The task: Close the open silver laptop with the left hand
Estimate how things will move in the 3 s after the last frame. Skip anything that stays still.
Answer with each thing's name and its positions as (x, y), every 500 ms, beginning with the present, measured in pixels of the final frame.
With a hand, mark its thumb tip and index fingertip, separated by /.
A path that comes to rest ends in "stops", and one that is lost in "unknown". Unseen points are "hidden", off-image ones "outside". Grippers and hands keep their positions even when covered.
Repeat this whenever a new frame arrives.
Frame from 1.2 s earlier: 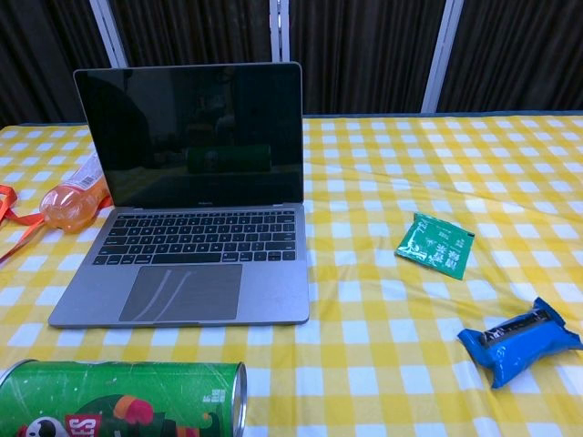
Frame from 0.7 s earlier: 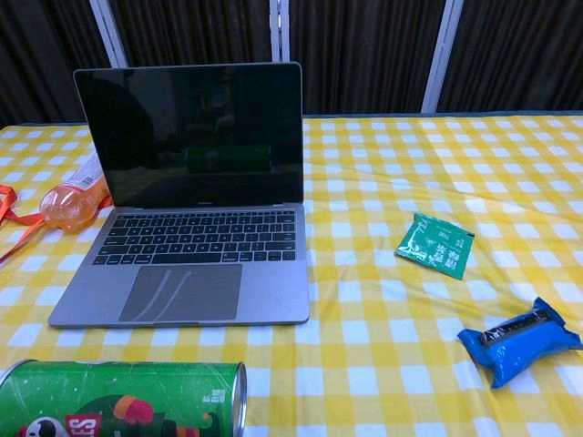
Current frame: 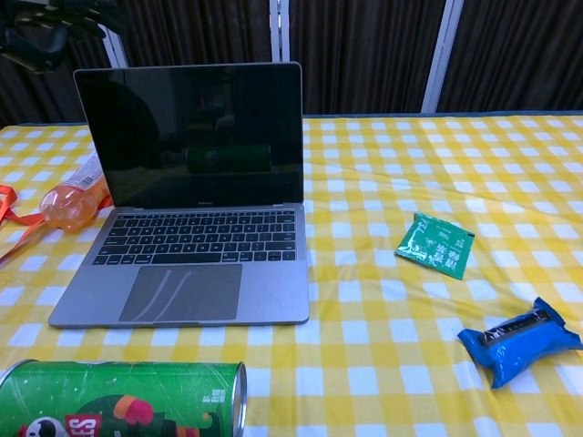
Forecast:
silver laptop: (191, 198) (191, 198) (189, 199) (182, 217) (181, 254) (181, 265) (184, 268)
left robot hand: (62, 30)/(127, 30) (124, 47)/(173, 56) (132, 59)/(170, 71) (109, 89)/(148, 107) (97, 152)/(146, 190) (107, 213)/(151, 248) (118, 244)/(158, 277)

